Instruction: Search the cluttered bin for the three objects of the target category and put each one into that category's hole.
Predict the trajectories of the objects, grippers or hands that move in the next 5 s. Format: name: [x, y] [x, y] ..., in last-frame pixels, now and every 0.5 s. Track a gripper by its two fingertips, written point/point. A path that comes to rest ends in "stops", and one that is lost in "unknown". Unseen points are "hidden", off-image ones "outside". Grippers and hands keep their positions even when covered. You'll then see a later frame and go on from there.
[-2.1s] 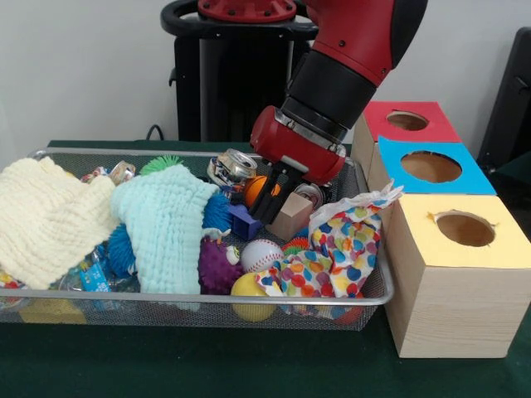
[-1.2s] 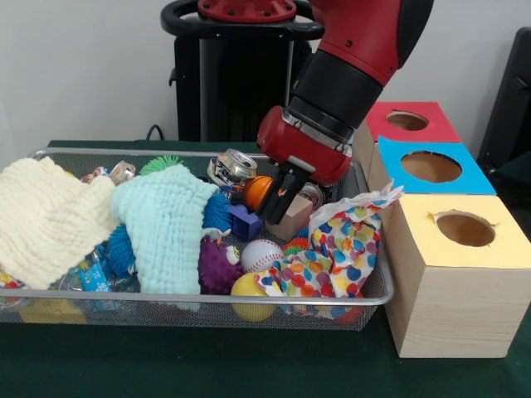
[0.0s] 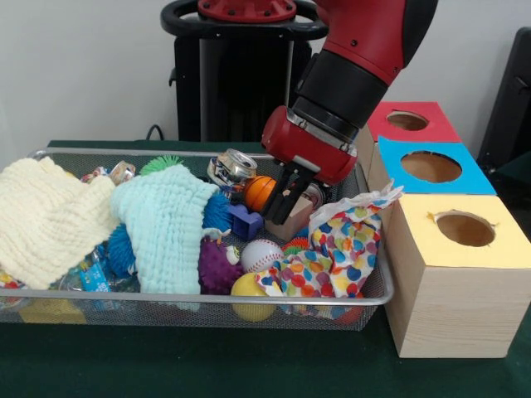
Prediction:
gripper: [269, 217]/[269, 217] [270, 217]/[270, 217] [270, 217]/[270, 217] [270, 218]/[270, 218] [271, 218]/[271, 218] [270, 218]/[270, 218] [270, 219]/[270, 219] [273, 209]/[273, 209] [278, 90]/[278, 90] [291, 37]/[291, 37] [290, 55]/[290, 55]

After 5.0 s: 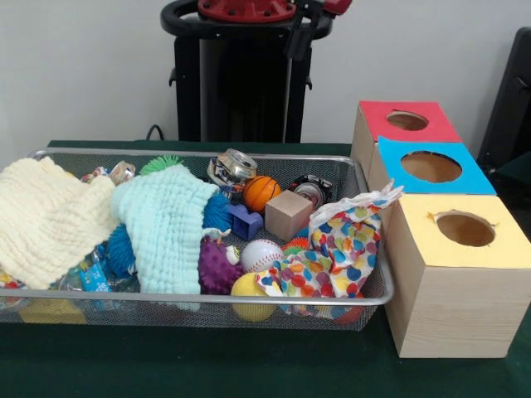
gripper: [290, 55]/[290, 55] [307, 45]/[307, 45] [267, 77]/[267, 77] [249, 118]/[249, 118] [253, 124]/[253, 124] [270, 124]/[270, 124] [277, 126]/[277, 126] [274, 127]/[274, 127] [275, 126]/[275, 126] [289, 130]/[289, 130] [297, 137]/[297, 137]

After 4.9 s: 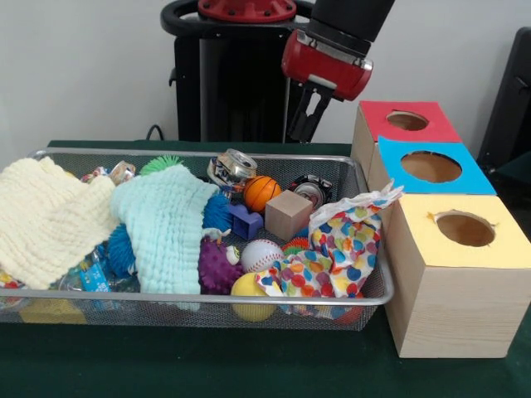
gripper: [295, 136]/[295, 136] [317, 139]/[317, 139] [343, 155]/[343, 155] [337, 156]/[337, 156] [320, 155]/[320, 155] [291, 176]/[291, 176] [281, 192]/[281, 192] [298, 182]/[298, 182] [323, 158]/[323, 158] [319, 160]/[319, 160] [275, 165]/[275, 165]

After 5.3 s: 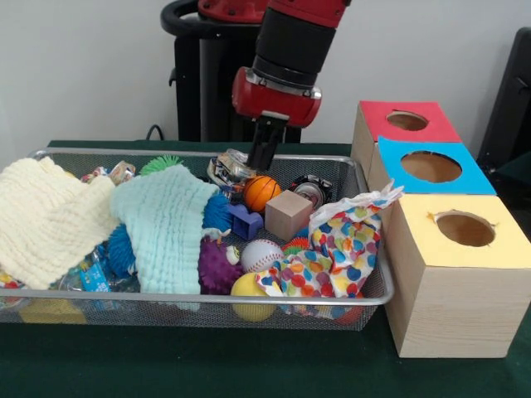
gripper: [252, 167]/[252, 167] [235, 168]/[235, 168] [232, 171]/[232, 171] [221, 176]/[221, 176] [203, 178]/[203, 178] [199, 177]/[194, 176] [209, 179]/[183, 174] [197, 179]/[171, 173] [178, 177]/[153, 172] [182, 189]/[157, 185] [198, 201]/[181, 199]

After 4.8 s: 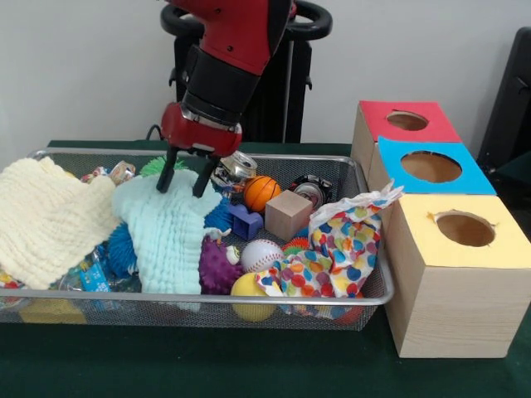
light blue cloth: [167, 228] [168, 226] [169, 226] [180, 221] [208, 210] [270, 208] [304, 205] [302, 207] [302, 208] [301, 209] [298, 211]
gripper: [189, 194]/[164, 191] [192, 201]/[192, 201] [194, 201]/[194, 201] [216, 206]/[216, 206] [251, 204]/[251, 204] [327, 186]/[327, 186] [371, 169]/[371, 169] [363, 183]/[363, 183] [363, 183]/[363, 183] [362, 184]/[362, 184] [358, 186]/[340, 194]

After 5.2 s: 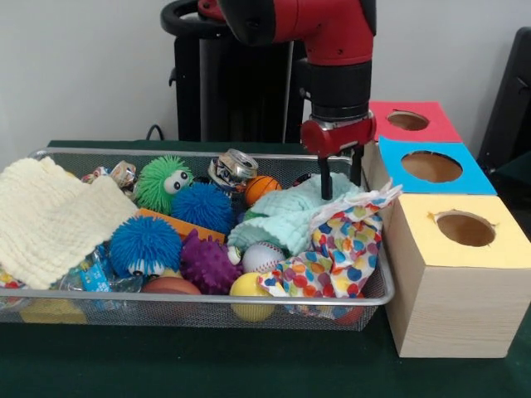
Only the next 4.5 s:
light blue cloth: [297, 212] [292, 212] [285, 209] stops
gripper: [355, 187]/[335, 196] [328, 191]/[308, 199] [285, 182]/[261, 188] [273, 181]/[246, 187] [237, 178]/[210, 183] [224, 179]/[198, 184] [229, 185]/[208, 190] [218, 192]/[201, 196] [195, 194]/[175, 193] [173, 184]/[152, 178]

